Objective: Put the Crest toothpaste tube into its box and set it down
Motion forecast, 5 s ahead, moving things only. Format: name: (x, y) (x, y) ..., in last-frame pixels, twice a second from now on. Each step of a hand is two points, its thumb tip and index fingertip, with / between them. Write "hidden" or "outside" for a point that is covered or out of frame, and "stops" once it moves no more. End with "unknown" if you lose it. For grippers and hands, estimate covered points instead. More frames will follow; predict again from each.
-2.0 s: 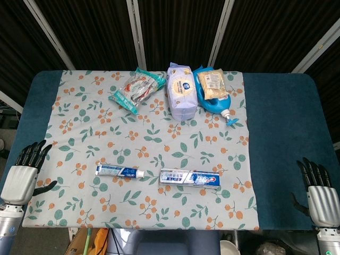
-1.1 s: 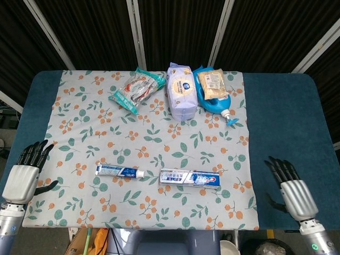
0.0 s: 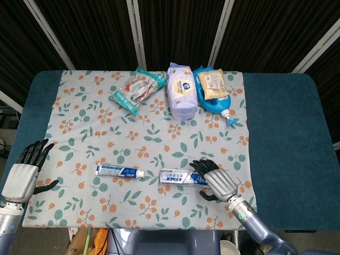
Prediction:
blue and white toothpaste box: (190, 178) (190, 178) (191, 179) (195, 178) (206, 173) (209, 171) (210, 169) (211, 168) (211, 167) (210, 169) (209, 169)
blue and white toothpaste tube: (120, 171) (120, 171) (120, 171) (120, 171) (120, 171) (120, 171) (120, 171) (122, 170) (122, 151) (137, 139) (156, 146)
left robot hand: (58, 181)/(54, 144) (58, 181)/(54, 144) (60, 182)/(55, 144) (69, 180)/(68, 145) (89, 174)/(97, 146) (110, 180)/(118, 157) (110, 181)/(118, 161) (110, 177)/(117, 162) (108, 154)/(118, 141) (121, 139)/(134, 127) (141, 145)/(154, 134)
right robot hand: (200, 192)/(190, 164) (197, 191)/(188, 166) (198, 189)/(191, 168) (203, 189)/(198, 169) (214, 185)/(210, 165) (215, 183)/(211, 161) (215, 182)/(212, 160) (216, 181)/(214, 159) (216, 180)/(214, 159) (214, 182)/(212, 159) (213, 182)/(211, 160)

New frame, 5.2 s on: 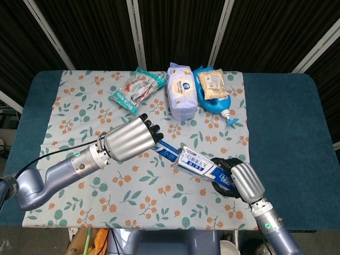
blue and white toothpaste box: (209, 169) (212, 166) (217, 159) (220, 153) (226, 146) (271, 123) (295, 117) (290, 119) (257, 135) (224, 156) (208, 174)
blue and white toothpaste tube: (164, 149) (178, 152) hidden hidden hidden hidden hidden hidden hidden hidden hidden
left robot hand: (149, 148)/(162, 137) (179, 154)/(191, 144) (208, 161)/(232, 148) (190, 161)/(229, 139) (113, 154)/(144, 126) (61, 162)/(72, 135) (53, 170)/(59, 144) (53, 172)/(58, 144) (54, 172)/(59, 144) stops
right robot hand: (213, 183)/(211, 160) (212, 179)/(214, 156) (215, 173)/(222, 148) (222, 168)/(228, 144) (231, 160)/(234, 138) (274, 145)/(285, 120) (294, 143)/(311, 110) (291, 143)/(306, 114) (262, 152)/(271, 129) (230, 167)/(234, 149) (214, 183)/(215, 167)

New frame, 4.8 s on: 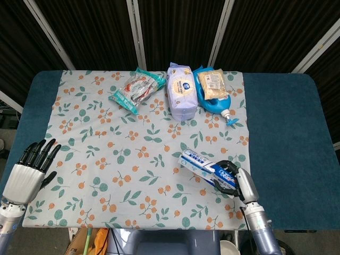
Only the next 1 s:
blue and white toothpaste box: (209, 171) (207, 179) (205, 185)
right robot hand: (215, 180)/(216, 164) (212, 188)/(213, 172) (215, 195)/(214, 169)

